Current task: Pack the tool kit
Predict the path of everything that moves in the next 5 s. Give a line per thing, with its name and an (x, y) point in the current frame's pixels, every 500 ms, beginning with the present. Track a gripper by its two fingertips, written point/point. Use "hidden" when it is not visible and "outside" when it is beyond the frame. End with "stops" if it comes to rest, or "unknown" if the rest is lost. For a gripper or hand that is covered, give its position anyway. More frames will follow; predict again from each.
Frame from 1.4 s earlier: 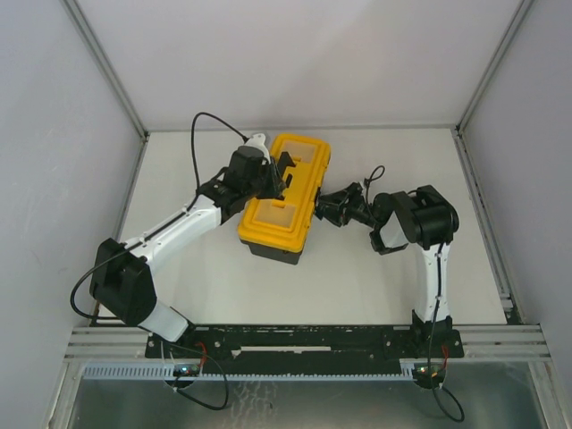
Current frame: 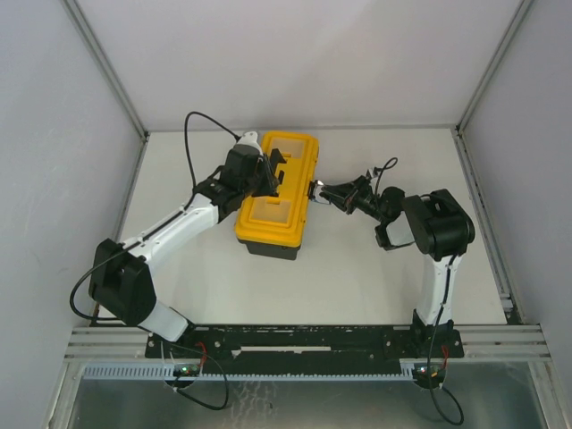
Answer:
robot's left gripper: (271, 182)/(276, 181) (270, 182)/(275, 182) (270, 183)/(275, 182) (270, 183)/(275, 182) (270, 183)/(275, 182) (270, 183)/(275, 182) (265, 184)/(271, 183) (260, 182)/(271, 181) (288, 167)/(305, 170) (298, 185)/(311, 188) (301, 186)/(309, 188)
robot's right gripper: (321, 189)/(321, 190) (312, 184)/(311, 190) (309, 182)/(308, 191) (305, 180)/(309, 191) (305, 184)/(308, 191) (308, 182)/(309, 190) (308, 185)/(309, 190) stops

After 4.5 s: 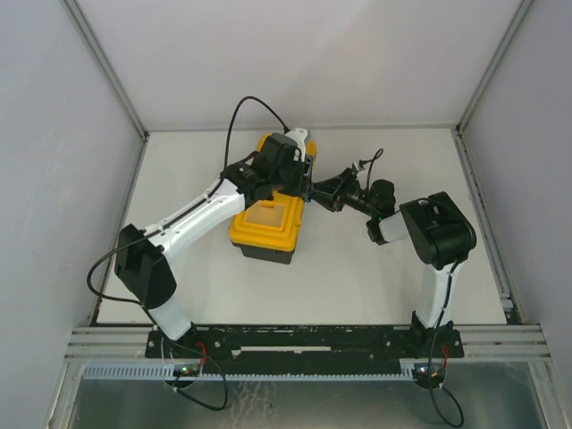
robot's left gripper: (298, 184)/(311, 187) (301, 186)/(309, 188) (303, 189)/(311, 191) (303, 190)/(311, 192) (303, 187)/(312, 189) (291, 170)/(301, 172) (243, 170)/(255, 169) (239, 186)/(250, 184) (244, 188)/(250, 187) stops
robot's right gripper: (308, 186)/(308, 193) (308, 187)/(308, 193) (309, 188)/(309, 194) (309, 190)/(310, 197) (309, 192)/(310, 199) (310, 190)/(313, 198) (313, 191)/(316, 195) (305, 207)/(311, 210) (307, 203)/(315, 204) (306, 204)/(313, 205) (297, 202)/(303, 203)

